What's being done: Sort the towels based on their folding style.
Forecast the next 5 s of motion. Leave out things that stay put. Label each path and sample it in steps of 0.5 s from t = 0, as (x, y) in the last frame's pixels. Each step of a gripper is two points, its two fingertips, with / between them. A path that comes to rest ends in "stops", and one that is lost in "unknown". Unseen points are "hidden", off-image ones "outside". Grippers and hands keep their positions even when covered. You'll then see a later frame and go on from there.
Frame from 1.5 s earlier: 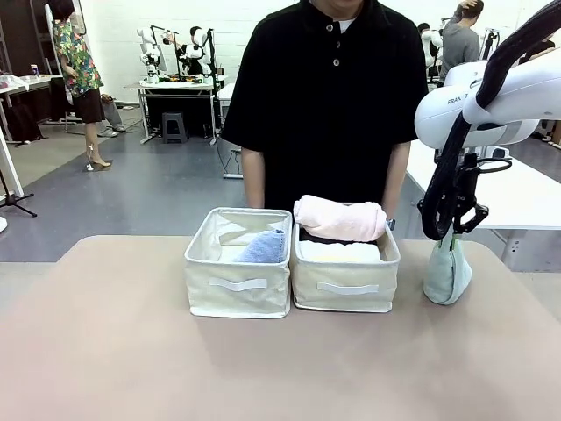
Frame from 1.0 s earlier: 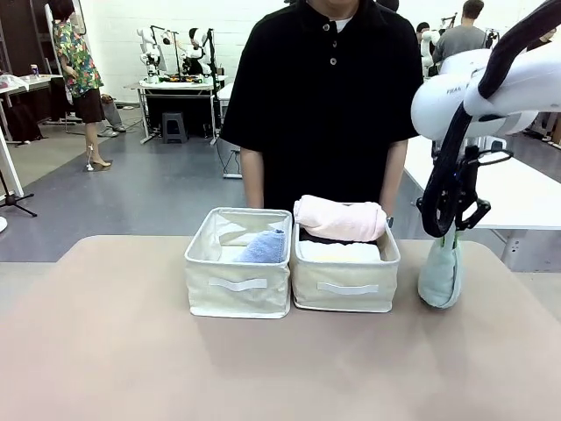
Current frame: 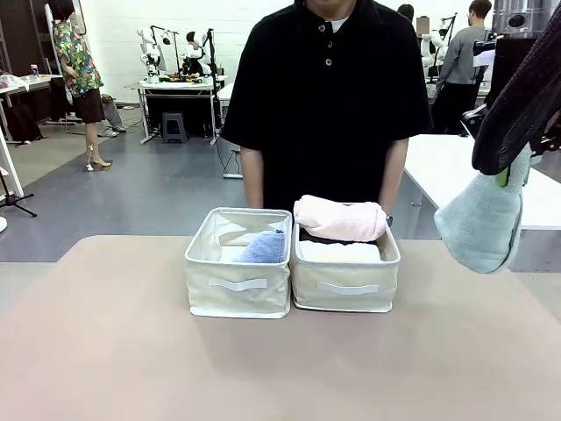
mint green triangle-folded towel: (484, 220) (391, 195) (298, 170) (252, 161) (239, 164) (244, 176) (244, 193) (248, 208) (249, 224) (250, 234) (252, 239)
robot's right gripper: (518, 183)/(504, 184) (511, 181)/(498, 182) (346, 123)/(338, 127) (265, 127)/(260, 131) (265, 128)/(261, 132) (273, 140)/(271, 144) (270, 158)/(268, 162) (273, 172)/(271, 176) (274, 190)/(272, 194) (275, 208)/(273, 212) (274, 221)/(272, 224)

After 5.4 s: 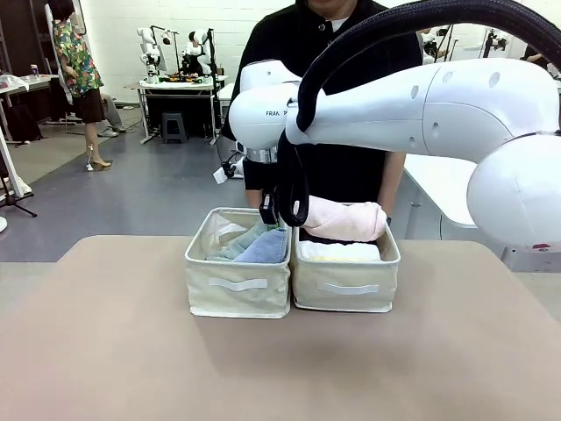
robot's right gripper: (276, 231)/(273, 237) (279, 231)/(273, 241) (280, 225)/(271, 242) (269, 209)/(259, 226) (276, 125)/(252, 141) (364, 139)/(331, 158) (373, 148)/(341, 169) (371, 145)/(339, 165) (371, 145)/(339, 165) (372, 144)/(339, 163) (464, 107)/(460, 112)

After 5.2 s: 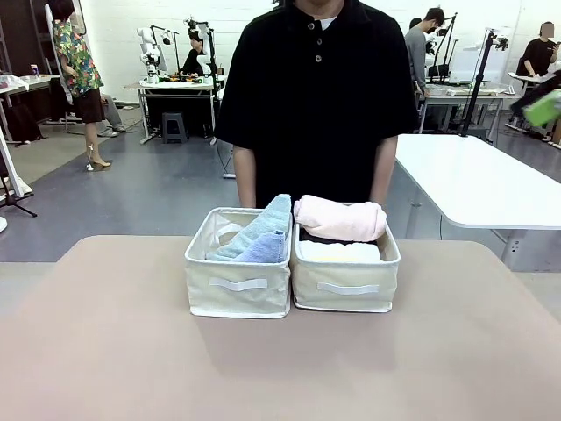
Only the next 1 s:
robot's right gripper: (516, 115)/(530, 120) outside outside

